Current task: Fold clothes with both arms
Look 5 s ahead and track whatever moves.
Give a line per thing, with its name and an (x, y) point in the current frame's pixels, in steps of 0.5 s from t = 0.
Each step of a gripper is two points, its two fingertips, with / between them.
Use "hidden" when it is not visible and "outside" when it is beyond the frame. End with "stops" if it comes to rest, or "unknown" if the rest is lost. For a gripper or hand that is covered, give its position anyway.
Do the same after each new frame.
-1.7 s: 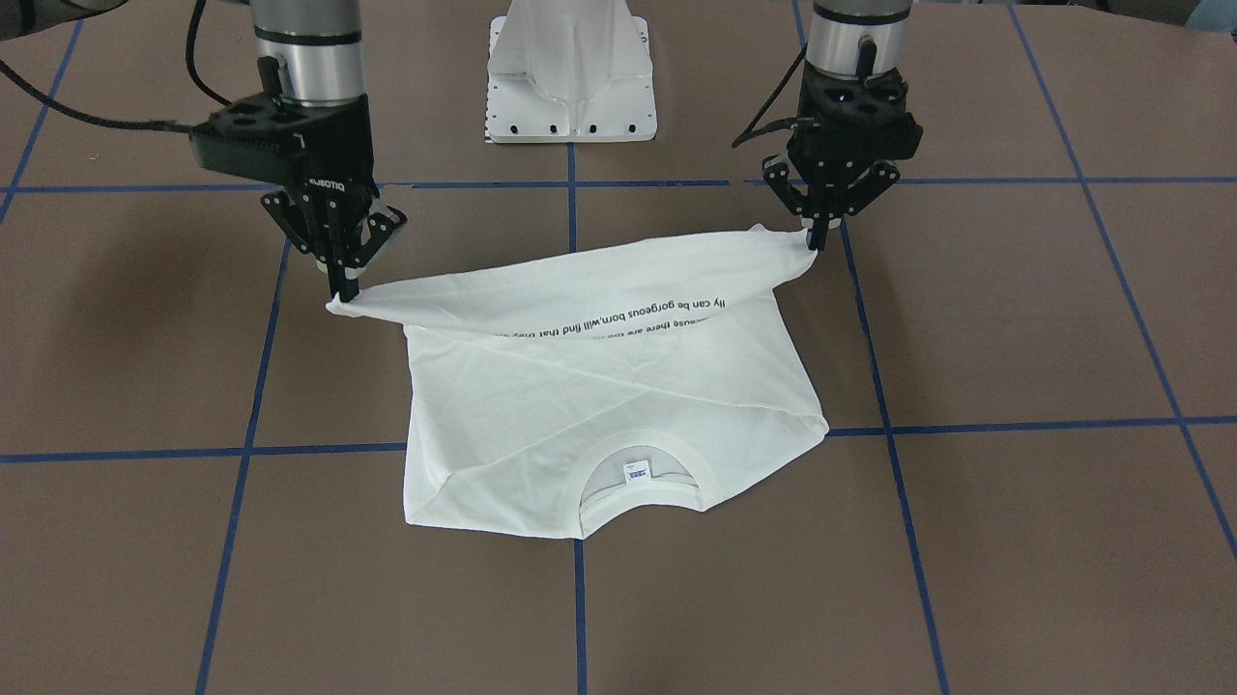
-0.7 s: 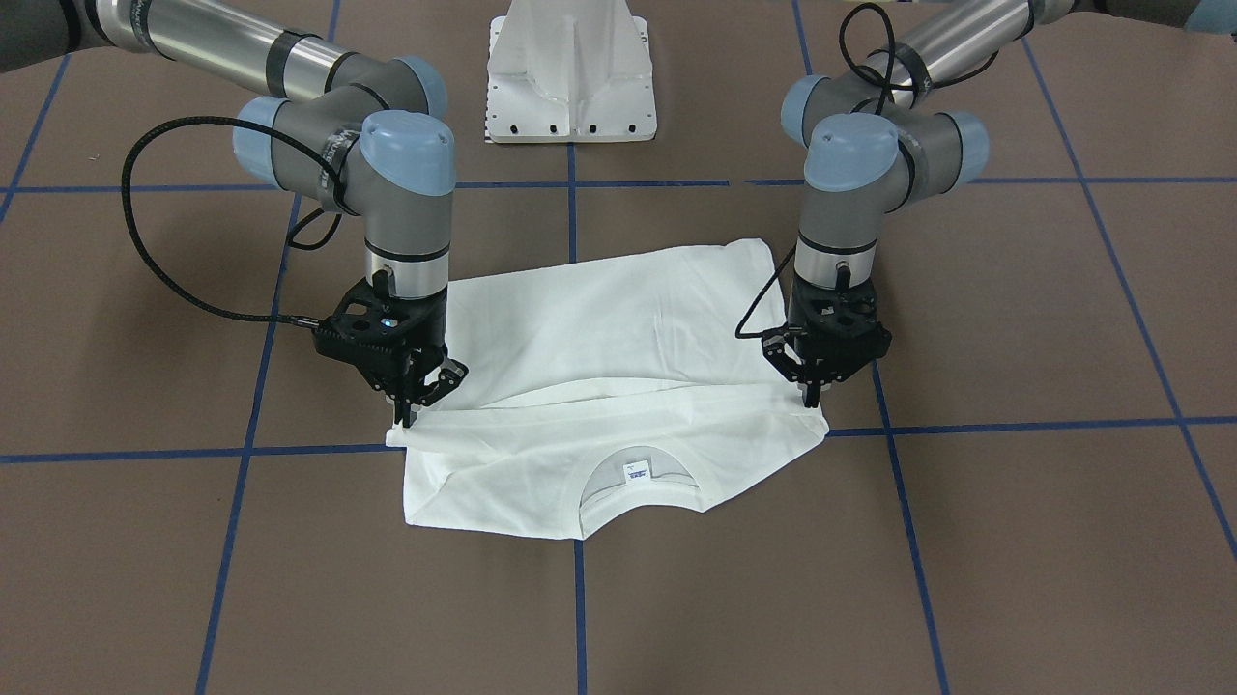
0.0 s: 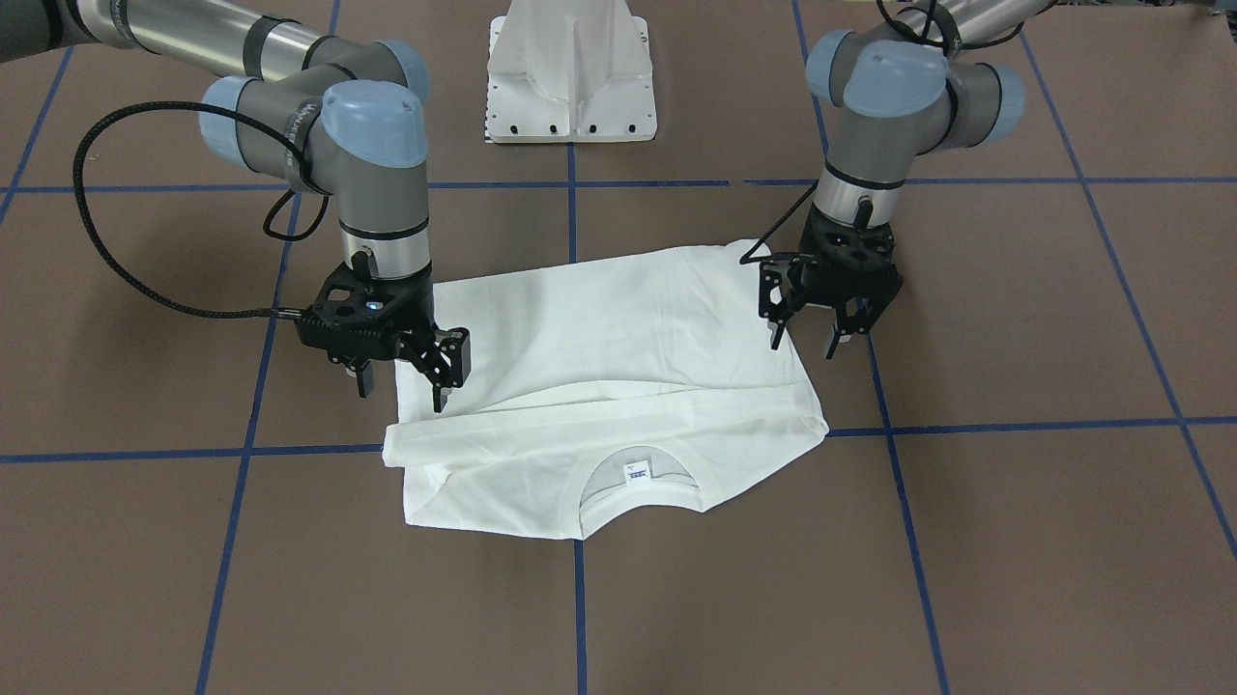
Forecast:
white T-shirt: (605, 392) (605, 392) (605, 392) (605, 392) (605, 392) (649, 407) (712, 428) (746, 475) (761, 488) stops
robot's left gripper: (824, 357)/(777, 348) (830, 286)/(766, 271) (790, 260)/(736, 248) (760, 255)/(743, 251) (749, 252)/(749, 252) (795, 286)/(794, 286) (939, 423)/(938, 423) (980, 586)/(979, 586) (980, 592)/(941, 584) (997, 538)/(911, 515) (998, 527)/(912, 504)
robot's right gripper: (436, 409)/(372, 396) (432, 398)/(355, 385) (430, 398)/(354, 385) (429, 399)/(352, 386) (428, 400)/(352, 387) (429, 398)/(353, 385) (434, 394)/(359, 382) (447, 387)/(372, 375) (474, 379)/(401, 367) (571, 389)/(511, 366) (595, 379)/(550, 352)

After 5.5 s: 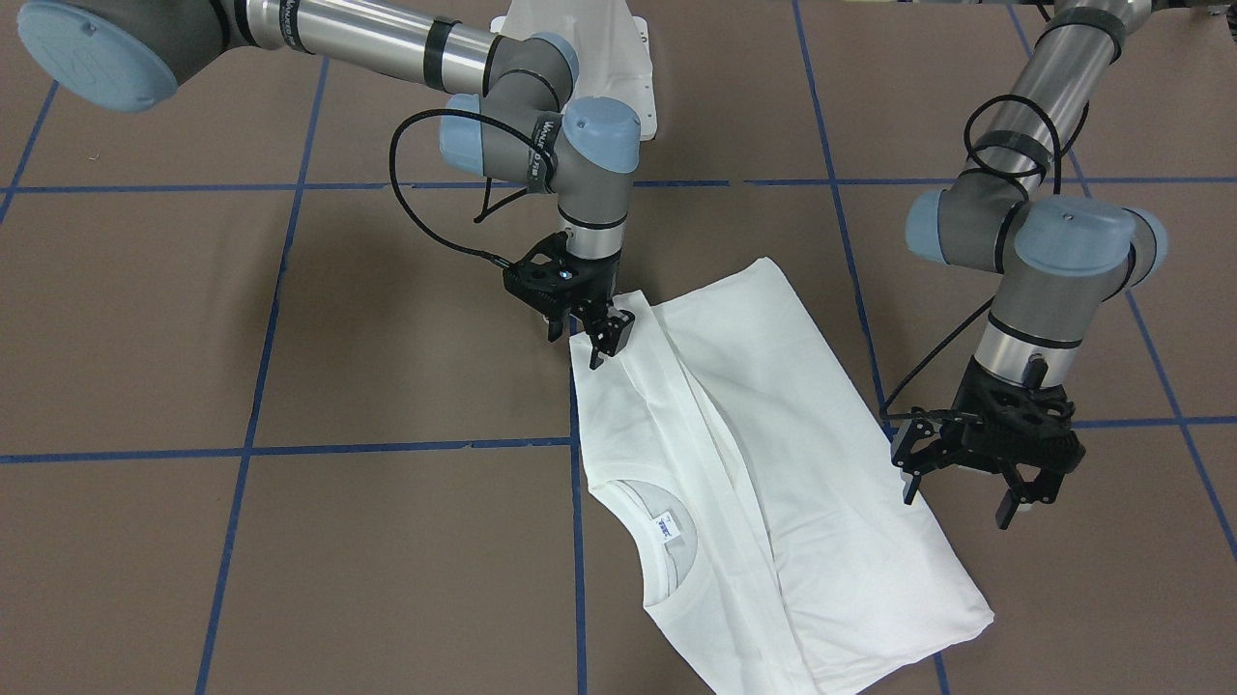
white T-shirt: (765, 492) (765, 492) (765, 492) (755, 487) (676, 449) (606, 414) (600, 404) (594, 394) stops
robot's right gripper: (594, 366)/(555, 340) (592, 363)/(556, 338) (590, 359)/(568, 344) (585, 354)/(584, 353) (513, 353)/(511, 352) (458, 245)/(456, 244) (465, 209)/(459, 206) (492, 233)/(435, 214) (543, 302)/(474, 280) (594, 347)/(530, 324) (587, 354)/(564, 349)

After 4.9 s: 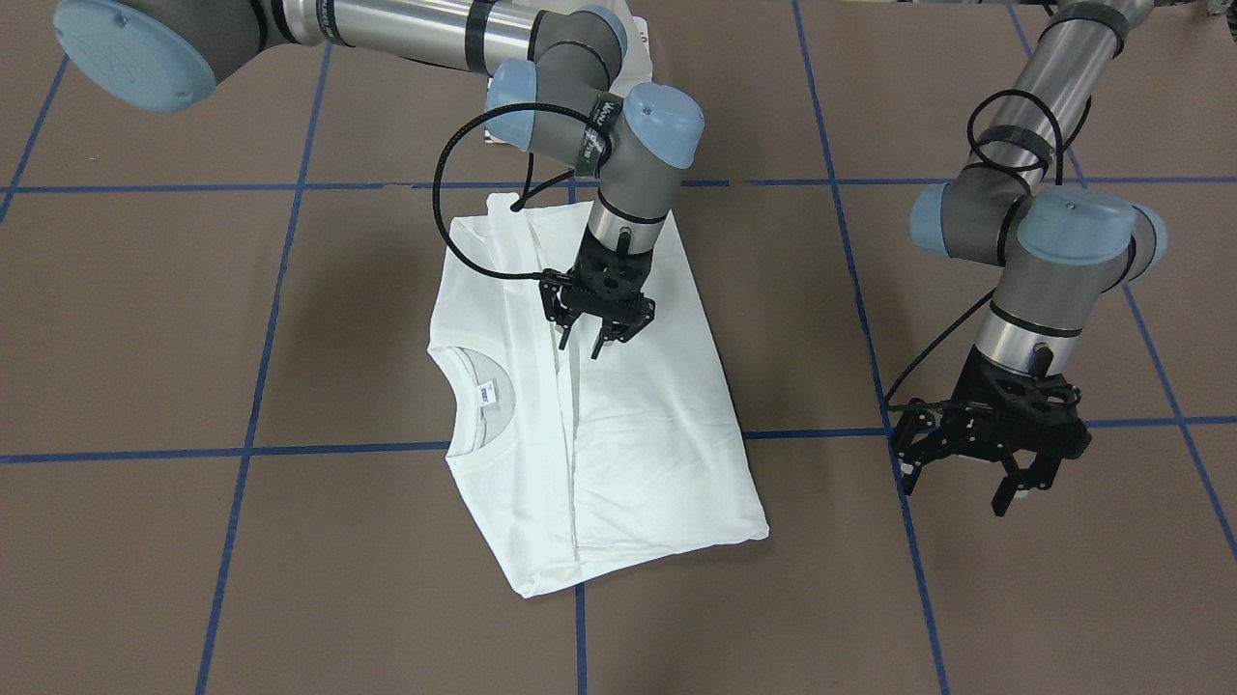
robot's left gripper: (992, 511)/(908, 491) (993, 510)/(910, 491) (993, 510)/(909, 490) (993, 510)/(909, 490) (989, 508)/(907, 489) (985, 506)/(903, 486) (955, 475)/(877, 450) (861, 370)/(795, 345) (746, 275)/(689, 257) (689, 215)/(632, 205) (673, 206)/(631, 200)
robot's right gripper: (595, 355)/(559, 344) (570, 354)/(553, 351) (560, 350)/(560, 350) (500, 362)/(500, 362) (435, 370)/(429, 370) (482, 343)/(417, 337) (463, 292)/(389, 294) (409, 276)/(343, 280) (391, 270)/(327, 274) stops

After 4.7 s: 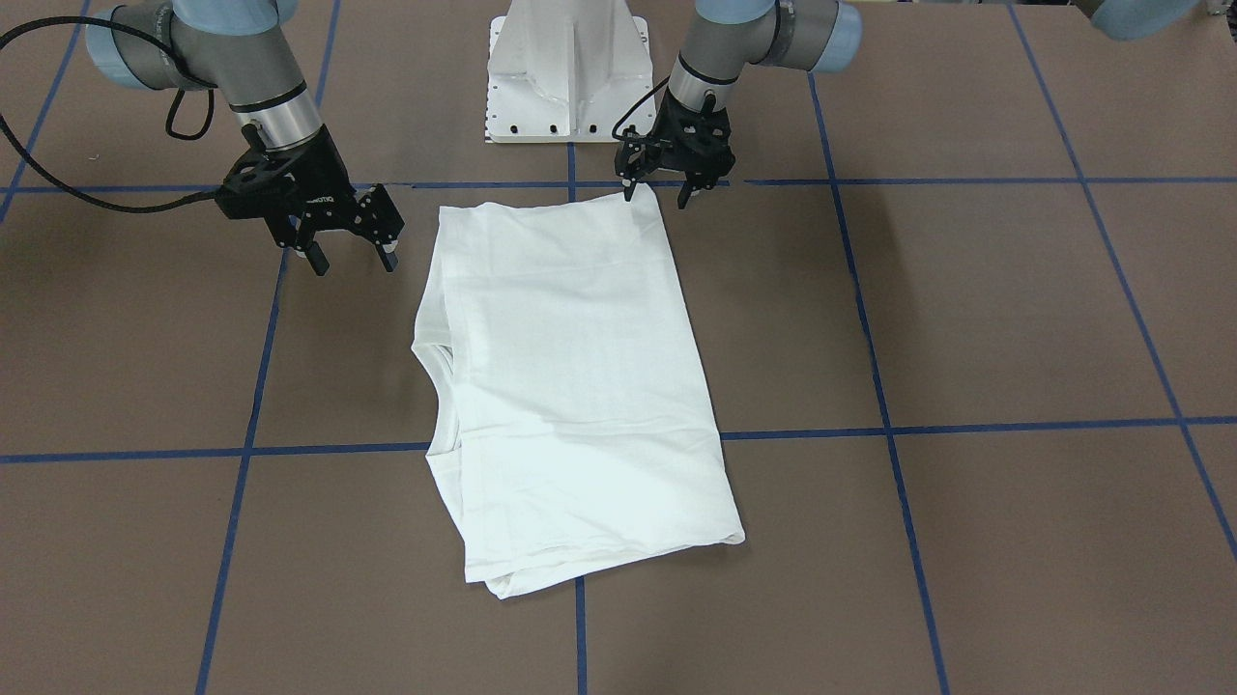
robot's left gripper: (679, 206)/(627, 197) (672, 206)/(631, 200) (667, 203)/(629, 198) (660, 203)/(629, 198) (648, 203)/(634, 201) (635, 194)/(634, 194) stops
robot's right gripper: (391, 270)/(328, 273) (392, 270)/(328, 273) (392, 271)/(328, 274) (392, 271)/(328, 274) (394, 270)/(330, 273) (410, 266)/(355, 259) (460, 249)/(425, 233) (477, 247)/(444, 228) (477, 245)/(441, 225) (487, 236)/(452, 216) (490, 233)/(454, 213)

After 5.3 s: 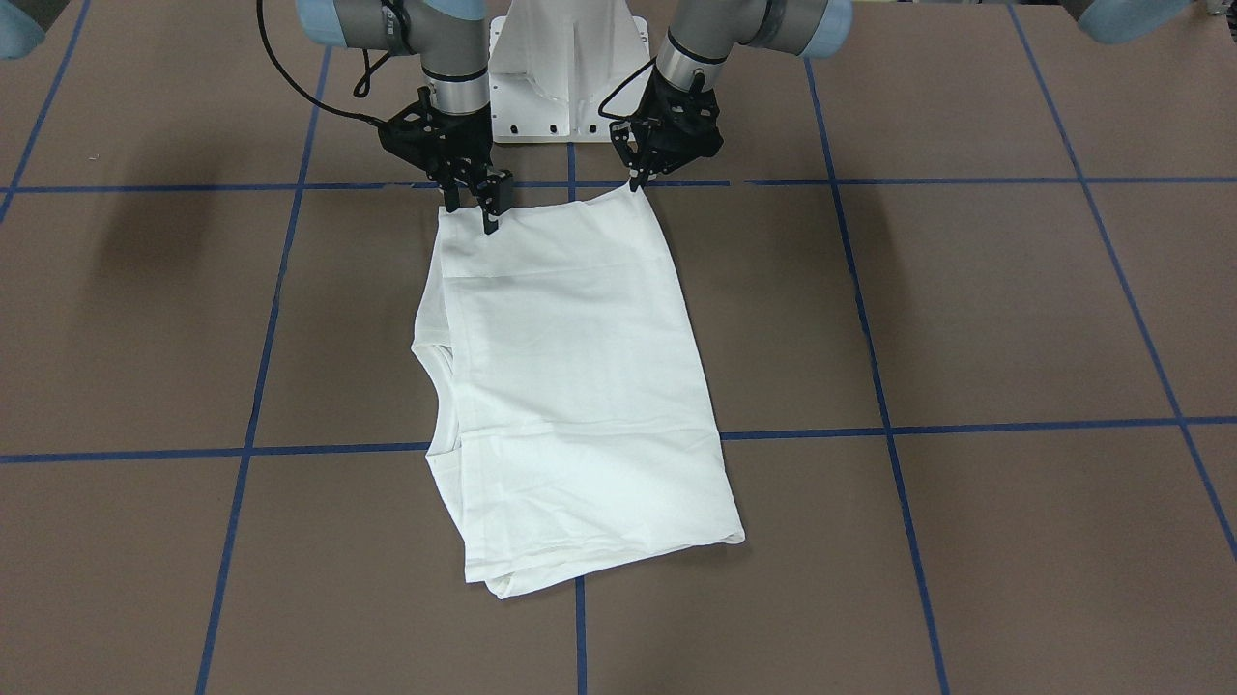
white T-shirt: (574, 392) (574, 392) (574, 392) (574, 392) (574, 392) (570, 376) (559, 338) (548, 300) (543, 306) (543, 351) (546, 366)
robot's left gripper: (634, 190)/(634, 190) (634, 190)/(634, 190) (634, 189)/(633, 189) (633, 189)/(633, 189) (632, 187)/(632, 187) (625, 171)/(625, 171) (631, 100)/(630, 100) (643, 100)/(642, 100) (644, 223)/(643, 223) (635, 370)/(634, 370) (670, 426)/(669, 426)
robot's right gripper: (490, 232)/(455, 212) (492, 233)/(457, 213) (493, 235)/(460, 216) (495, 240)/(470, 225) (485, 241)/(482, 239) (480, 233)/(477, 230) (457, 127)/(453, 124) (461, 124)/(457, 121) (466, 218)/(462, 216) (477, 355)/(472, 352) (485, 422)/(480, 419)

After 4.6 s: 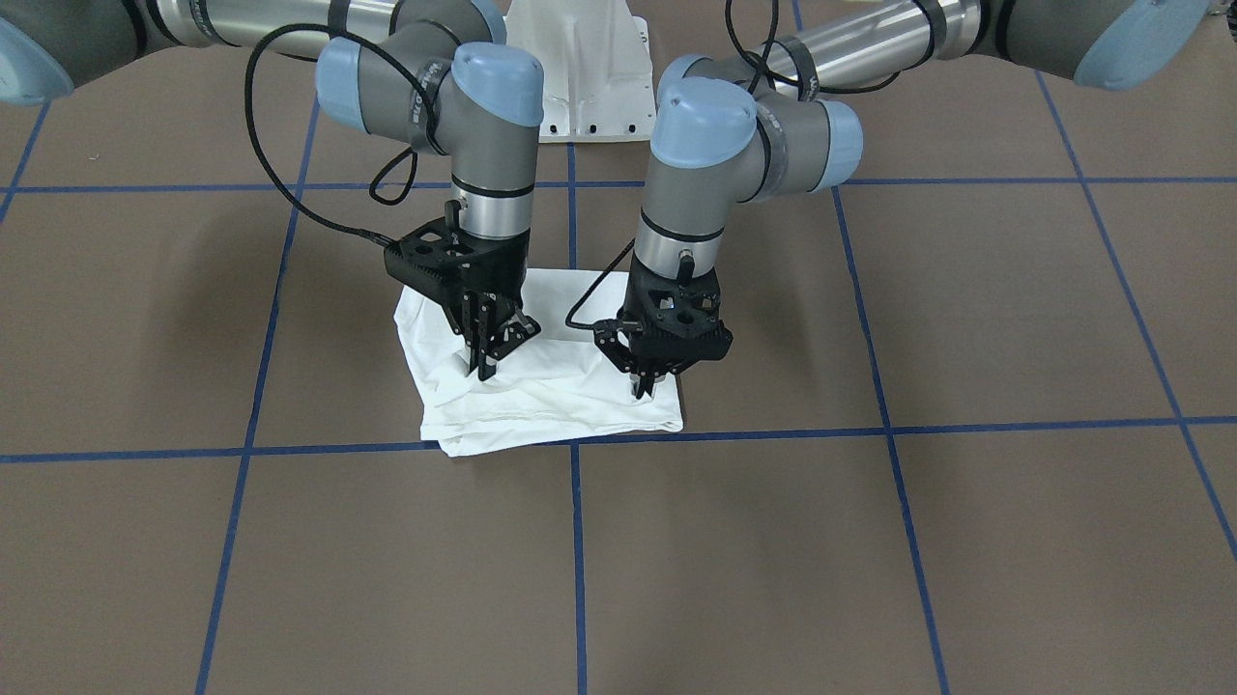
white T-shirt: (543, 359) (546, 367) (549, 373) (549, 373) (549, 373) (550, 386) (551, 396) stops
robot's left gripper: (641, 391)/(641, 391) (674, 428)/(674, 428) (727, 412)/(683, 401) (786, 395)/(714, 368) (790, 395)/(717, 368) (792, 394)/(719, 367) (795, 393)/(722, 366) (802, 385)/(729, 358) (924, 332)/(842, 304) outside/(1142, 267) outside
robot's right gripper: (482, 376)/(477, 372) (485, 424)/(479, 421) (514, 426)/(470, 406) (576, 370)/(511, 351) (567, 386)/(503, 368) (504, 492)/(437, 463) (445, 566)/(371, 535) (451, 518)/(369, 498) (281, 463)/(187, 460) outside outside

